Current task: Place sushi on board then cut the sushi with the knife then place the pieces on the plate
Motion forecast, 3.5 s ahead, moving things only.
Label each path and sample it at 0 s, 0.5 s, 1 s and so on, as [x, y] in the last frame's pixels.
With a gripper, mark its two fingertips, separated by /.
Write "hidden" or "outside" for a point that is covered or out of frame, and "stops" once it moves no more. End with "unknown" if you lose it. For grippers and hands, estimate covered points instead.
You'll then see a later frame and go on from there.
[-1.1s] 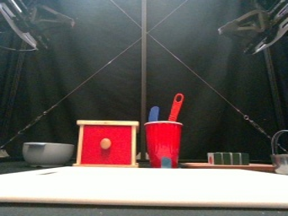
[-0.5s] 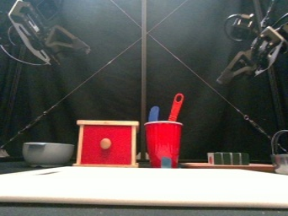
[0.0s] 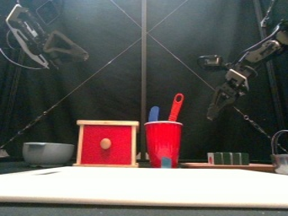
green toy sushi roll: [228, 159] [228, 159] [228, 159] [227, 155] [225, 150] [222, 141] [219, 130] [216, 121]
robot's left gripper: [86, 56]/[86, 56] [85, 63]/[85, 63] [86, 65]/[86, 65] [86, 66]/[86, 66] stops
robot's right gripper: [205, 111]/[207, 115] [218, 132]/[217, 130] [225, 150]/[219, 148] [226, 162]/[219, 160] [225, 161]/[221, 161] [214, 126]/[219, 133] [212, 112]/[225, 123] [195, 114]/[217, 124]

